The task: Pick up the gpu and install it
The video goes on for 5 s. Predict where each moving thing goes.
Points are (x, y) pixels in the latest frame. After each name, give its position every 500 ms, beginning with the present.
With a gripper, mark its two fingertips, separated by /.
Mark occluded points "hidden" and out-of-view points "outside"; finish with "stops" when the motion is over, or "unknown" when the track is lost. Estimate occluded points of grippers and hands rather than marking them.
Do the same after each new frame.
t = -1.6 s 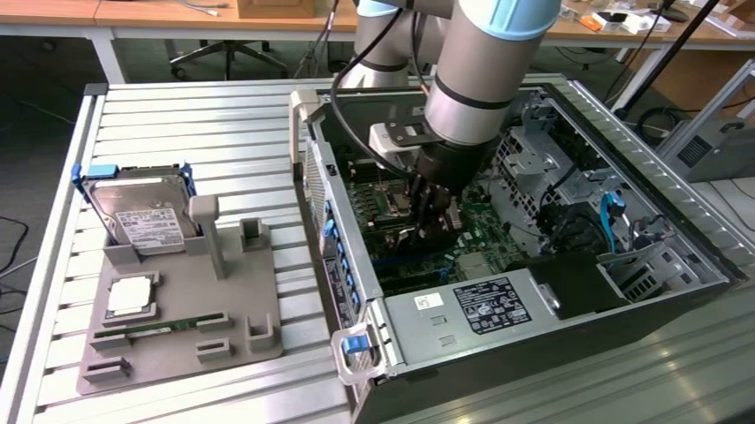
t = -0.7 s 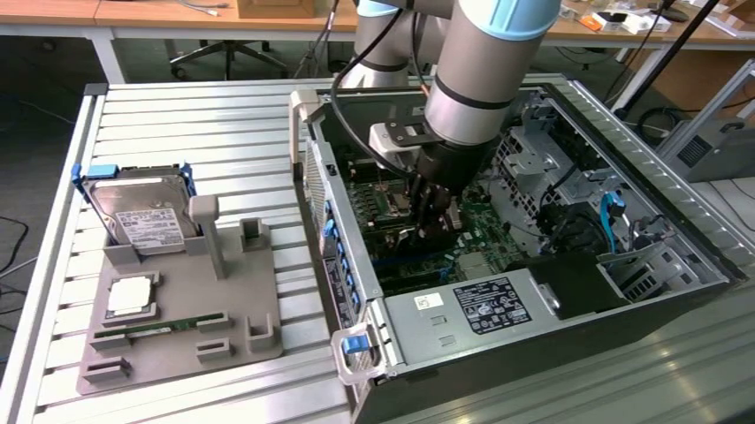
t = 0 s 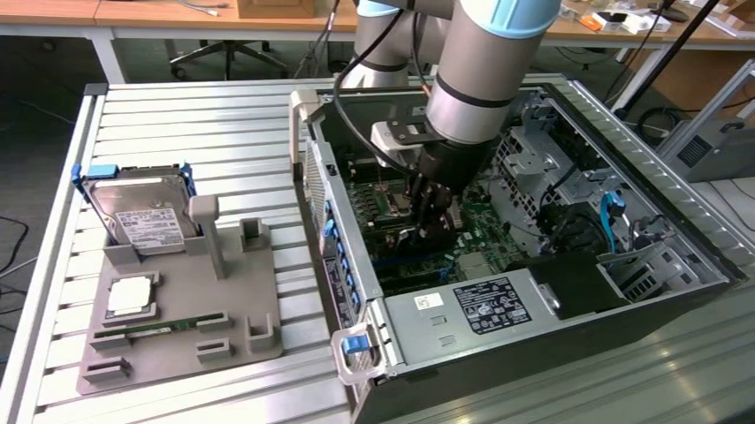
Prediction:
black graphics card: (415, 243) (417, 243) (419, 243) (419, 243) (418, 242) (419, 240) (421, 236) (429, 234) (436, 232) (439, 230) (445, 230)
gripper: (416, 230)/(421, 240) (419, 230)/(423, 239) (420, 230)/(425, 239) (419, 230)/(424, 240) (415, 230)/(419, 240) (415, 229)/(420, 239) (417, 224)/(422, 234) (428, 222)/(433, 232) (437, 218)/(442, 228) (439, 217)/(444, 227) (447, 216)/(453, 226)

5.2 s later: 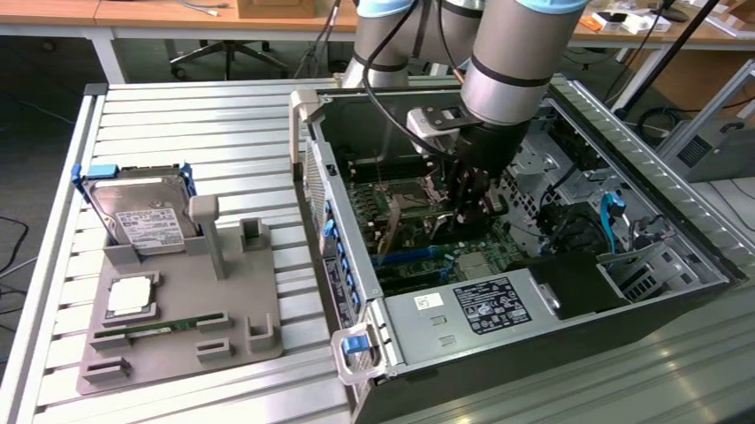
black graphics card: (447, 230) (446, 229) (443, 228) (438, 226) (438, 226) (440, 225) (438, 227) (435, 230) (432, 230) (428, 231) (423, 233)
gripper: (450, 216)/(455, 225) (451, 215)/(457, 225) (446, 216)/(451, 226) (442, 213)/(447, 223) (445, 212)/(450, 222) (446, 212)/(450, 222) (442, 214)/(446, 224) (438, 218)/(443, 227) (436, 219)/(440, 228) (430, 218)/(435, 228) (425, 219)/(429, 228)

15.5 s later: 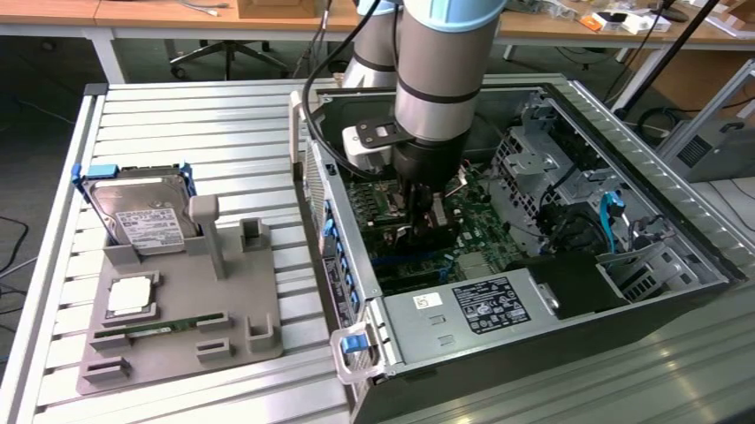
gripper: (410, 227)/(414, 237) (410, 229)/(414, 239) (410, 230)/(414, 240) (410, 231)/(414, 241) (410, 232)/(414, 242) (410, 232)/(414, 242) (409, 229)/(416, 245) (409, 227)/(417, 245) (413, 215)/(422, 232) (417, 213)/(422, 222) (430, 216)/(430, 216)

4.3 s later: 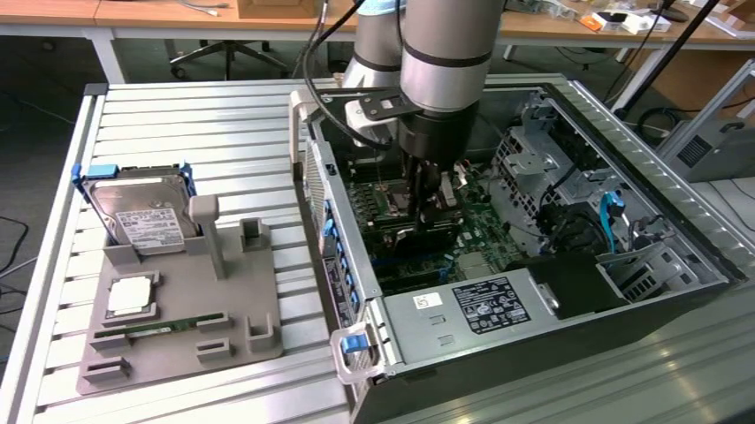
gripper: (415, 211)/(422, 226) (423, 216)/(424, 218) (445, 214)/(445, 214) (464, 212)/(464, 212) (465, 212)/(465, 212) (462, 212)/(462, 213) (448, 213)/(448, 214) (423, 215)/(424, 216) (404, 218)/(404, 219) (395, 222)/(395, 223) (387, 225)/(387, 225)

